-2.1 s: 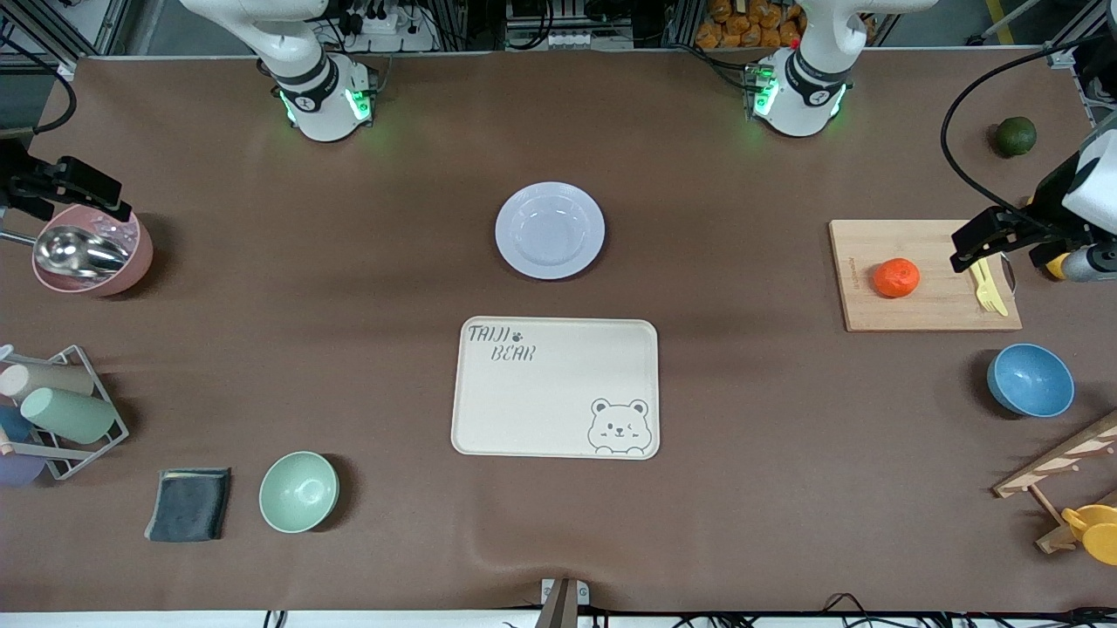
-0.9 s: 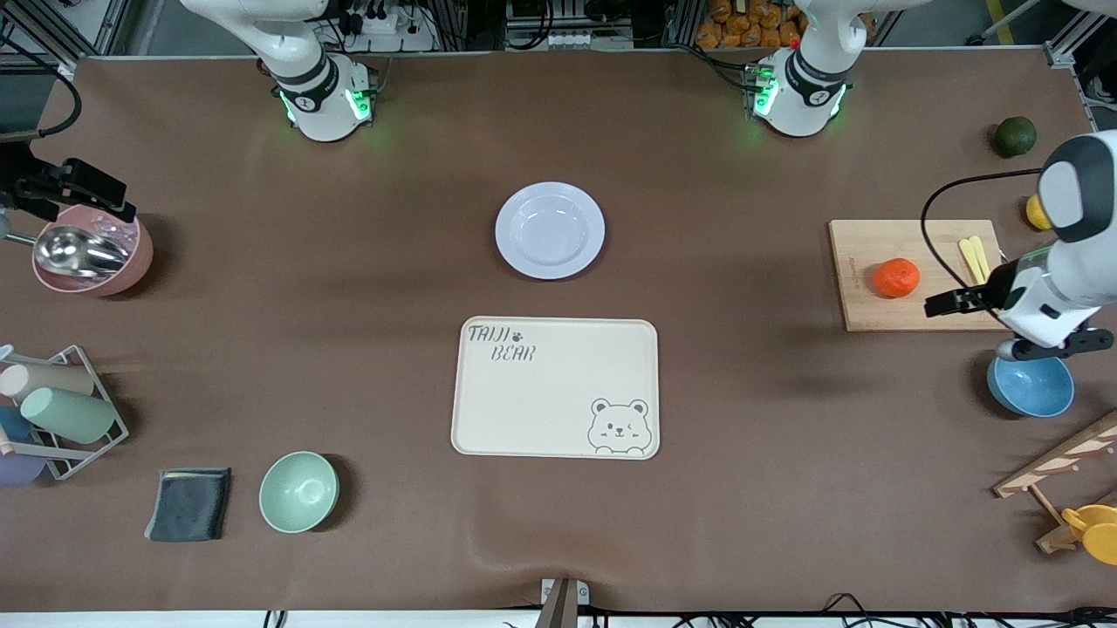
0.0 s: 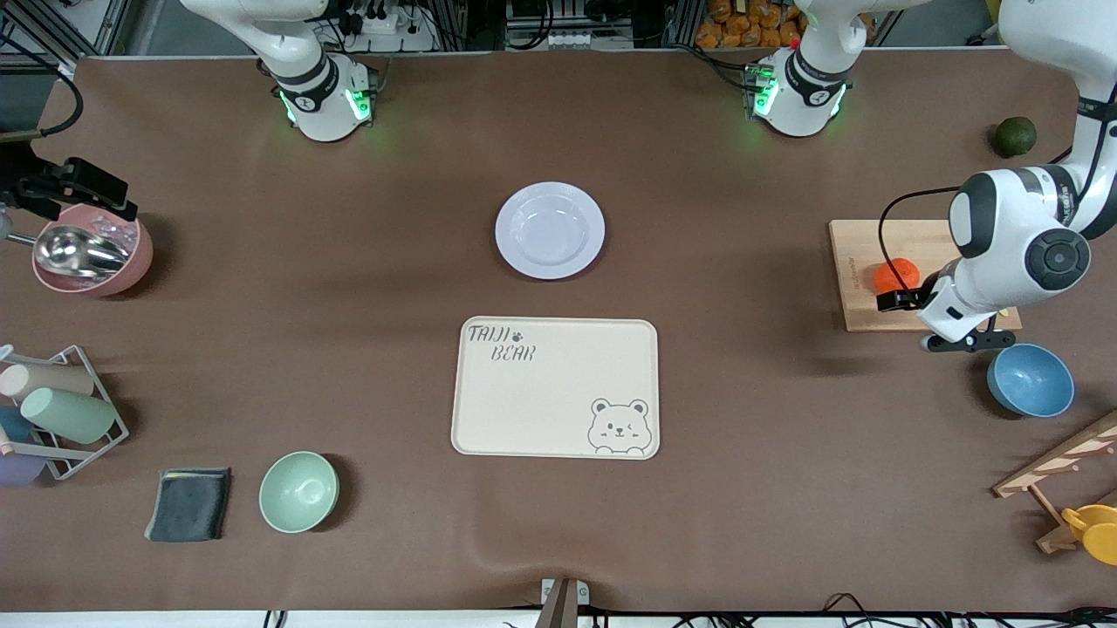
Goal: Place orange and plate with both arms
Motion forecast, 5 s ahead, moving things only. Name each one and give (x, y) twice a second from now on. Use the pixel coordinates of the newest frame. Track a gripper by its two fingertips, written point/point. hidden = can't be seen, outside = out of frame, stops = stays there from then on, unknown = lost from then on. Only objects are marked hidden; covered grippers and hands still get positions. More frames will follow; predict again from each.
orange: (895, 277) (895, 277) (895, 277) (895, 277) (859, 278) (798, 278) (737, 279) hidden hidden hidden hidden
robot's left gripper: (885, 307)/(935, 303) (884, 297)/(932, 291) (884, 291)/(930, 284) (879, 286)/(924, 280) (881, 285)/(915, 280) (855, 314)/(891, 311) (741, 310)/(780, 301) (633, 267)/(669, 254) (589, 253)/(620, 238) (567, 247)/(597, 231) (541, 230)/(569, 214)
robot's right gripper: (62, 214)/(132, 214) (67, 214)/(136, 214) (111, 242)/(176, 239) (133, 250)/(194, 245) (158, 243)/(212, 238) (173, 247)/(224, 244) (208, 243)/(254, 241) (247, 232)/(285, 231) (274, 228)/(307, 228) (295, 220)/(323, 223) (310, 220)/(334, 226)

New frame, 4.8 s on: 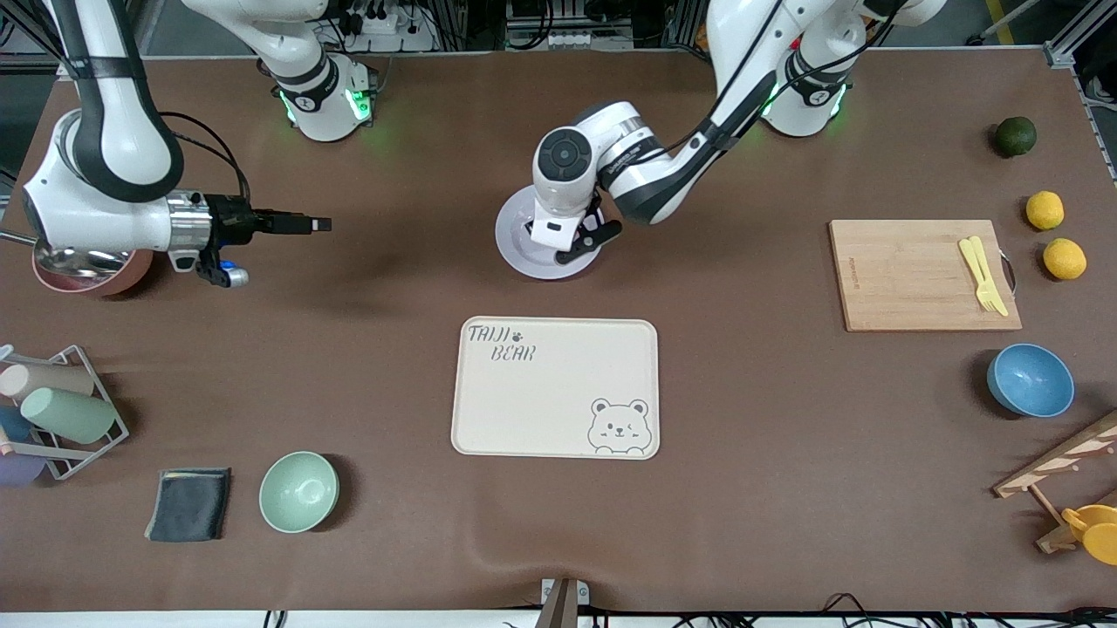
robot's left gripper: (549, 236)/(578, 219) (540, 229)/(567, 214) (528, 233)/(564, 211) (566, 302)/(607, 273) (764, 347)/(815, 317) (928, 317)/(995, 298) (944, 297)/(1019, 285) (969, 269)/(1047, 259) (936, 267)/(1012, 255) (932, 267)/(1006, 255) (926, 274)/(998, 261)
robot's right gripper: (304, 219)/(330, 224) (311, 227)/(335, 233) (320, 234)/(344, 239) (368, 235)/(392, 237) (400, 238)/(425, 242) (441, 230)/(468, 234) (461, 225)/(483, 228) (491, 218)/(514, 220) (497, 217)/(518, 220) (502, 216)/(524, 219) (508, 218)/(525, 221)

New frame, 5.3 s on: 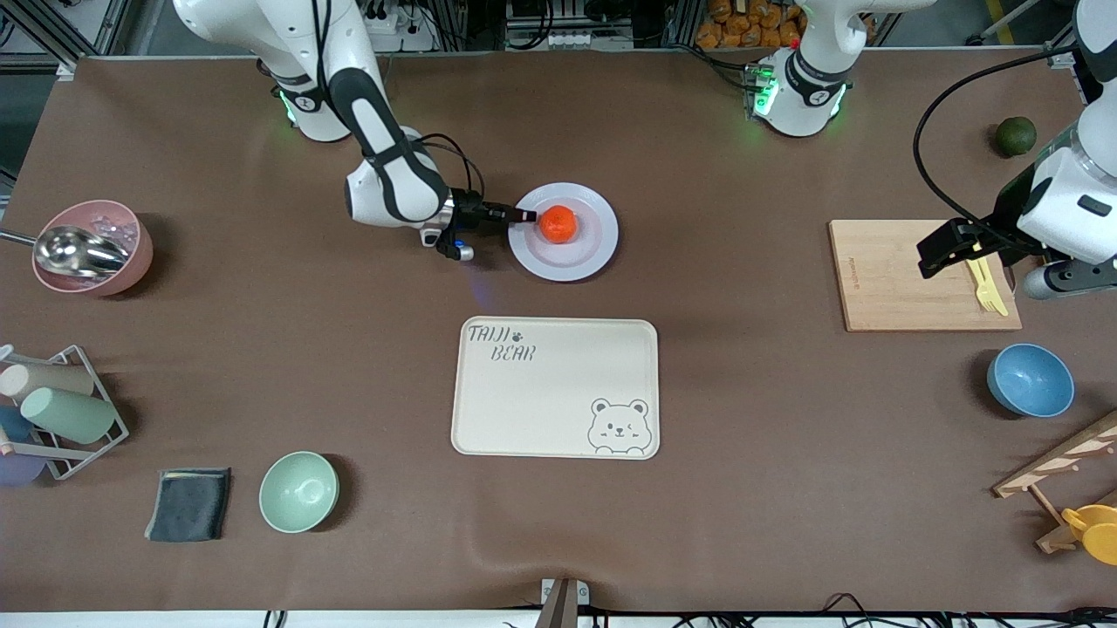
orange: (557, 223) (559, 227) (562, 231) (566, 256) (571, 295) (574, 328) (578, 359) stops
pale lavender plate: (564, 232) (566, 234) (568, 239) (571, 266) (574, 306) (578, 339) (581, 370) stops
robot's left gripper: (925, 272)/(998, 260) (917, 276)/(990, 264) (917, 277)/(989, 265) (918, 278)/(990, 266) (915, 281)/(986, 270) (918, 282)/(989, 270) (932, 284)/(1002, 270) (938, 284)/(1008, 270) (938, 284)/(1008, 270) (942, 285)/(1013, 270) (960, 285)/(1031, 268)
robot's right gripper: (529, 213)/(537, 215) (537, 213)/(539, 214) (542, 217)/(544, 217) (542, 241)/(544, 241) (550, 288)/(552, 289) (561, 334)/(562, 336) (561, 336)/(562, 338) (564, 333)/(565, 335) (557, 333)/(569, 343) (538, 342)/(553, 359) (512, 345)/(531, 359)

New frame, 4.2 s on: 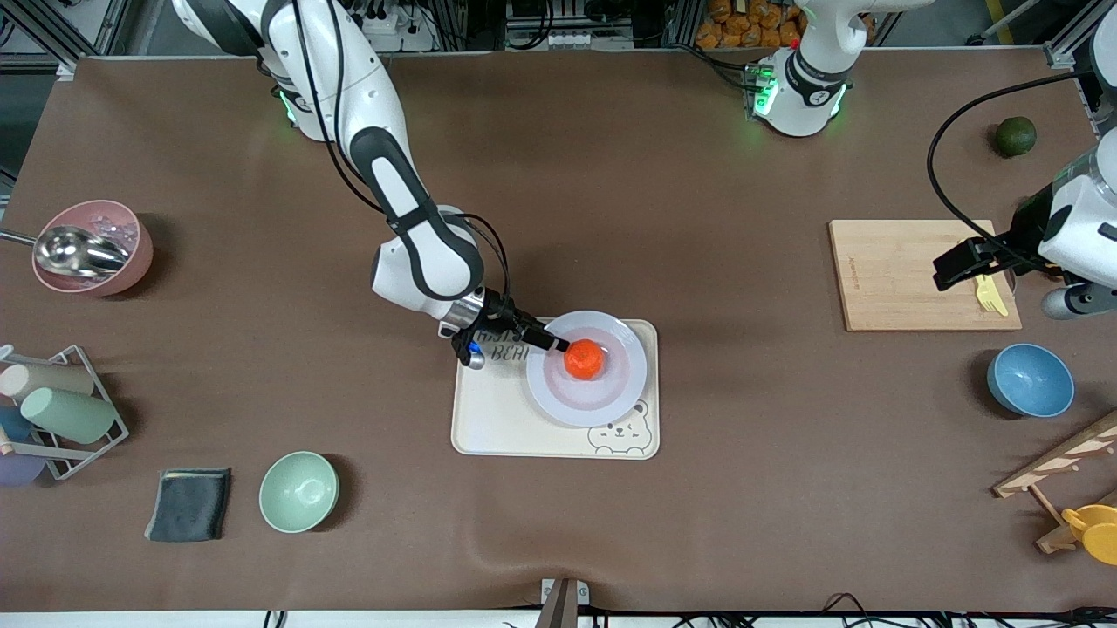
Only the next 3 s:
robot's left gripper: (940, 284)/(1011, 270) (943, 285)/(1013, 270) (976, 282)/(1049, 266) (976, 280)/(1048, 264) (968, 277)/(1037, 267) (935, 265)/(1009, 258) (953, 257)/(1030, 251)
robot's right gripper: (553, 333)/(568, 347) (530, 345)/(545, 362) (499, 345)/(518, 358) (433, 347)/(458, 352) (343, 321)/(378, 312) (162, 276)/(219, 258) (99, 223)/(165, 217)

